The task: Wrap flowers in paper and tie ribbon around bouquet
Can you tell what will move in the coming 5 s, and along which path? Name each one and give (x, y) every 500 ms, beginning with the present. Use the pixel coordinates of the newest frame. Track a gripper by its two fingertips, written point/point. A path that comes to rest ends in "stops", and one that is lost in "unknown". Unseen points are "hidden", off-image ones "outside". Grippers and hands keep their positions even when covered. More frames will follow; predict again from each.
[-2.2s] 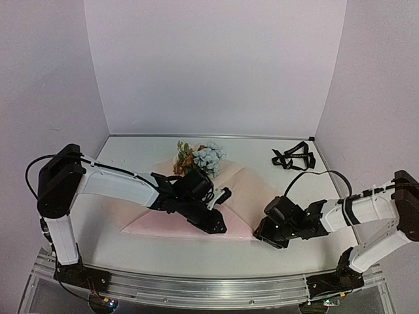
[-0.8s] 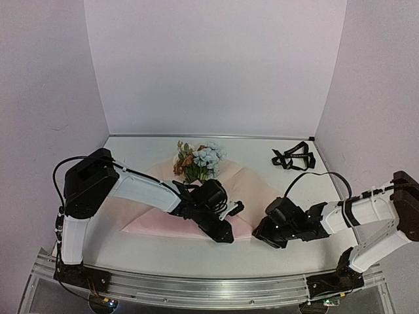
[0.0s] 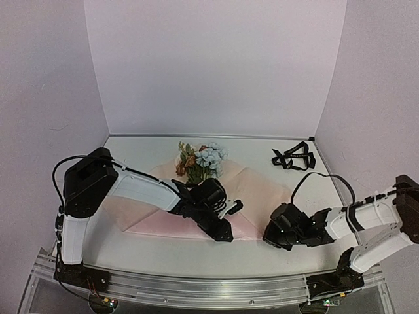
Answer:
pink wrapping paper: (197, 201) (201, 203) (204, 205) (208, 207) (207, 210) (206, 214) (201, 215) (196, 214) (193, 213) stops
artificial flower bunch: (200, 167) (204, 168) (208, 170) (211, 171) (213, 173) stops
left gripper: (231, 241)/(233, 239) (232, 239)/(234, 236) (233, 236)/(235, 234) (234, 234)/(236, 231) (219, 240)/(221, 237) (201, 247)/(203, 244) (193, 250)/(195, 247) (188, 242)/(190, 239) (163, 244)/(169, 239) (145, 247)/(153, 242) (147, 242)/(150, 239)
right gripper: (263, 238)/(265, 241) (267, 234)/(269, 237) (271, 230)/(273, 233) (275, 225)/(277, 229) (267, 224)/(269, 228) (257, 223)/(260, 227) (231, 226)/(234, 229) (209, 230)/(211, 233) (201, 232)/(203, 234) (195, 231)/(198, 233) (190, 230)/(195, 232)

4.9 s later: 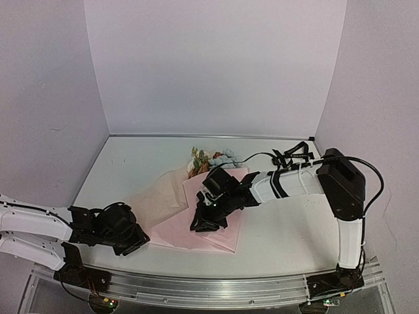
pink wrapping paper: (192, 211) (192, 211) (195, 211) (200, 209) (204, 208) (208, 207) (210, 206) (213, 206) stops
left gripper: (147, 241)/(150, 239) (147, 242)/(149, 240) (153, 238)/(155, 236) (163, 231)/(165, 228) (173, 224)/(174, 221) (184, 222)/(185, 219) (196, 225)/(198, 221) (209, 228)/(211, 224) (215, 230)/(217, 226) stops
right gripper: (191, 229)/(195, 232) (190, 234)/(193, 237) (188, 236)/(192, 238) (187, 235)/(190, 238) (185, 235)/(189, 237) (193, 229)/(198, 233) (211, 218)/(220, 224) (229, 208)/(242, 215) (234, 199)/(249, 207) (234, 198)/(245, 205) (235, 198)/(242, 203)

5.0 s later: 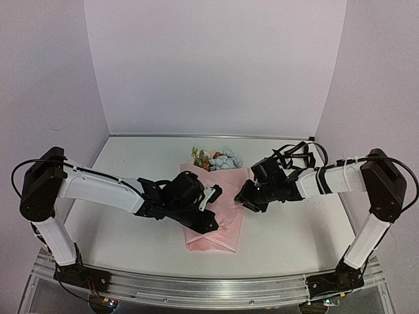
left gripper: (217, 230)/(219, 226) (220, 228)/(222, 225) (214, 234)/(216, 231) (206, 243)/(208, 240) (201, 248)/(203, 246) (206, 244)/(208, 241) (211, 239)/(213, 236) (215, 235)/(217, 232) (215, 236)/(216, 233) (208, 243)/(210, 240) (205, 236)/(207, 232)
right gripper: (234, 199)/(242, 204) (237, 191)/(240, 194) (238, 189)/(240, 191) (239, 187)/(241, 189) (240, 187)/(242, 189) (237, 194)/(240, 197) (235, 201)/(238, 204) (231, 210)/(235, 212) (228, 220)/(231, 222) (227, 220)/(230, 223) (227, 224)/(230, 226)

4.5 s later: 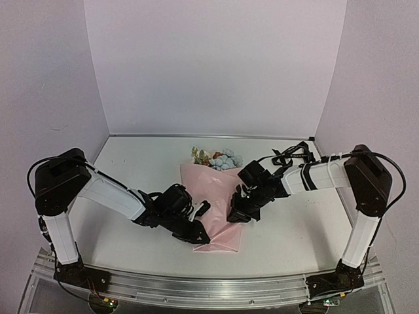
left gripper: (208, 243)/(210, 240) (205, 236)/(207, 233) (201, 229)/(203, 226) (198, 221)/(200, 218) (193, 200)/(196, 197) (188, 184)/(191, 180) (182, 169)/(187, 165) (178, 162)/(183, 158) (183, 179)/(190, 174) (185, 186)/(193, 182) (186, 181)/(194, 176)
right gripper: (227, 220)/(230, 222) (227, 224)/(230, 226) (227, 227)/(230, 230) (227, 231)/(230, 233) (228, 232)/(230, 234) (226, 229)/(229, 231) (225, 224)/(228, 226) (229, 212)/(234, 215) (257, 197)/(269, 203) (280, 177)/(294, 184) (284, 167)/(296, 172)

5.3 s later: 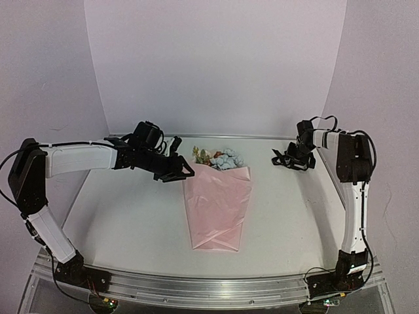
black printed ribbon: (295, 158) (294, 158) (294, 158) (294, 158) (293, 158) (282, 170) (273, 179) (267, 182) (260, 185) (251, 190) (243, 195)
left gripper: (187, 179)/(194, 174) (187, 177)/(195, 173) (187, 176)/(195, 171) (187, 175)/(195, 170) (189, 173)/(197, 169) (218, 174)/(226, 170) (240, 177)/(247, 173) (240, 187)/(247, 182) (235, 192)/(241, 187) (223, 191)/(227, 186) (211, 190)/(213, 186)
right gripper: (285, 163)/(297, 167) (285, 162)/(294, 165) (284, 161)/(291, 164) (283, 159)/(289, 162) (282, 159)/(285, 161) (273, 163)/(276, 166) (261, 165)/(265, 168) (245, 163)/(248, 166) (242, 165)/(247, 169) (255, 173)/(263, 178) (269, 181)/(279, 186)

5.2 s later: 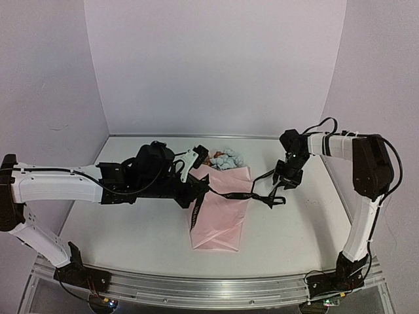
black printed ribbon: (240, 196) (231, 192) (222, 189) (215, 192) (212, 208) (210, 224) (208, 234) (208, 234) (211, 236) (214, 239) (215, 241)
left gripper: (208, 190)/(209, 186) (166, 165)/(166, 161) (124, 139)/(123, 135) (101, 132)/(97, 126) (105, 154)/(98, 143) (109, 176)/(99, 160) (122, 182)/(118, 169) (142, 177)/(150, 172) (156, 187)/(166, 182) (165, 201)/(177, 195) (171, 214)/(185, 207)
right gripper: (273, 183)/(285, 189) (301, 173)/(310, 177) (329, 162)/(335, 165) (344, 161)/(350, 163) (339, 177)/(351, 180) (333, 192)/(351, 197) (323, 215)/(343, 223) (317, 231)/(327, 238) (323, 232)/(327, 234) (319, 225)/(330, 232) (286, 215)/(304, 224)

